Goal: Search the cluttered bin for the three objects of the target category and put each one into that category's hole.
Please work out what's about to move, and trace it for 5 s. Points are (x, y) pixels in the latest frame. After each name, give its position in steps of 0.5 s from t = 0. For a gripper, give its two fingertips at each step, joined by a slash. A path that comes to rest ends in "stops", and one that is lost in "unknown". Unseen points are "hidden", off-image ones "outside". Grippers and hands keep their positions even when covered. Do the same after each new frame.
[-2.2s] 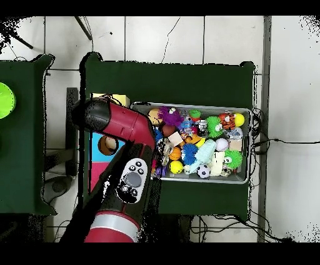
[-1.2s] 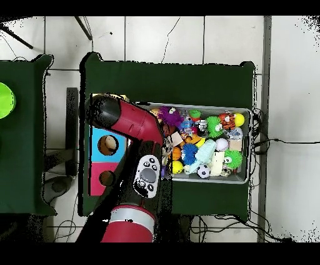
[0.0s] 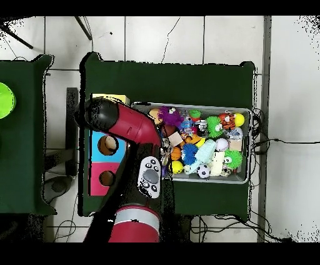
gripper: (107, 111)/(107, 111) (112, 112)/(112, 112) (111, 111)/(111, 111) (113, 107)/(113, 107) stops

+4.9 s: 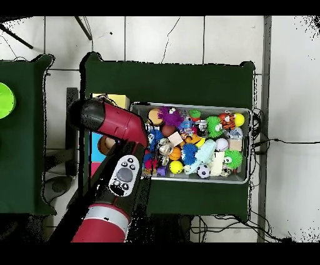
gripper: (112, 107)/(112, 107) (108, 106)/(108, 106) (109, 103)/(109, 103) (120, 97)/(120, 97) (122, 100)/(122, 100) (109, 115)/(109, 115) (135, 103)/(135, 103) (180, 91)/(180, 91) (188, 92)/(188, 92) (186, 95)/(186, 95) (185, 100)/(185, 100)

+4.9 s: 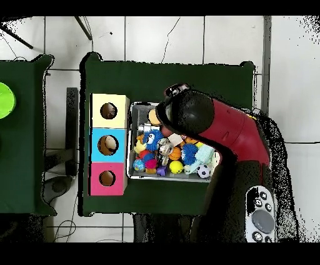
gripper: (185, 98)/(185, 98) (195, 105)/(195, 105) (208, 109)/(208, 109) (206, 103)/(206, 103) (198, 108)/(198, 108) (196, 110)/(196, 110) (196, 106)/(196, 106) (189, 100)/(189, 100) (175, 96)/(175, 96) (178, 105)/(178, 105) (182, 108)/(182, 108)

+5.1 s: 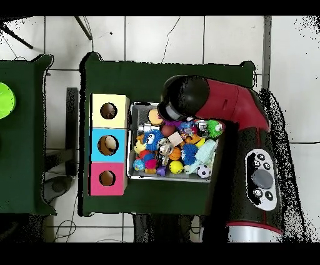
gripper: (183, 108)/(183, 108) (193, 109)/(193, 109) (196, 122)/(196, 122) (189, 131)/(189, 131) (179, 135)/(179, 135) (174, 137)/(174, 137) (178, 155)/(178, 155) (182, 161)/(182, 161) (183, 156)/(183, 156) (184, 158)/(184, 158) (194, 171)/(194, 171)

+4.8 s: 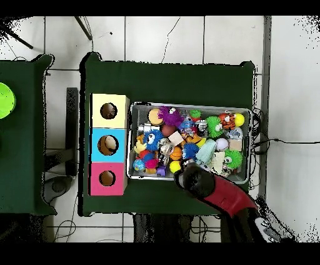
light blue cloth: (202, 156) (202, 156) (202, 156) (202, 156) (203, 156) (203, 156) (204, 157) (207, 159) (208, 159) (209, 158) (210, 157)
gripper: (190, 167)/(190, 167) (204, 168)/(204, 168) (200, 158)/(200, 158) (179, 156)/(179, 156) (178, 162)/(178, 162) (183, 162)/(183, 162) (199, 172)/(199, 172) (212, 175)/(212, 175) (215, 172)/(215, 172) (217, 170)/(217, 170) (220, 168)/(220, 168)

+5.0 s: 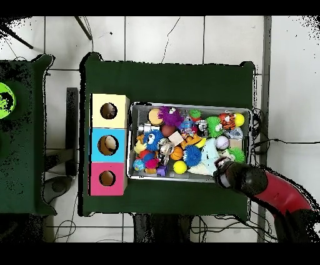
light blue cloth: (210, 157) (218, 152) (222, 151) stops
gripper: (221, 167)/(221, 167) (233, 159)/(233, 159) (253, 152)/(253, 152) (242, 151)/(242, 151) (217, 151)/(217, 151) (216, 156)/(216, 156) (194, 149)/(194, 149) (172, 153)/(172, 153) (168, 157)/(168, 157) (167, 151)/(167, 151) (158, 153)/(158, 153)

